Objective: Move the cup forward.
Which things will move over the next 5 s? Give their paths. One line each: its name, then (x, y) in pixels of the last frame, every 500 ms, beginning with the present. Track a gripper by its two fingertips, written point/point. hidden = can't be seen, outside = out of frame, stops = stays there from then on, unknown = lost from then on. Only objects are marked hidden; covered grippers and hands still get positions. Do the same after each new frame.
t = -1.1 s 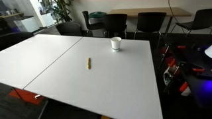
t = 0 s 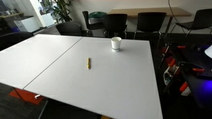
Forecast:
gripper: outside outside outside outside (127, 9)/(119, 10) (128, 12)/(120, 14) (127, 21)/(120, 24) (124, 28)/(117, 31) (124, 33)/(118, 37) (122, 36)/(116, 40) (120, 40)/(117, 42)

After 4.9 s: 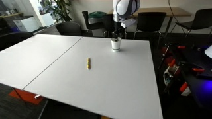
white paper cup: (116, 44) (115, 43) (115, 43) (112, 39) (109, 43) (110, 55) (108, 71) (97, 80) (93, 83) (91, 84) (91, 84)
gripper: (120, 39)/(117, 42) (118, 41)/(118, 41) (118, 41)/(118, 41) (115, 36)/(115, 36) (111, 40)/(111, 41) (111, 51)/(111, 51) (109, 67)/(109, 67) (98, 76)/(98, 76) (93, 77)/(92, 79) (93, 74)/(90, 82) (91, 67)/(85, 80)

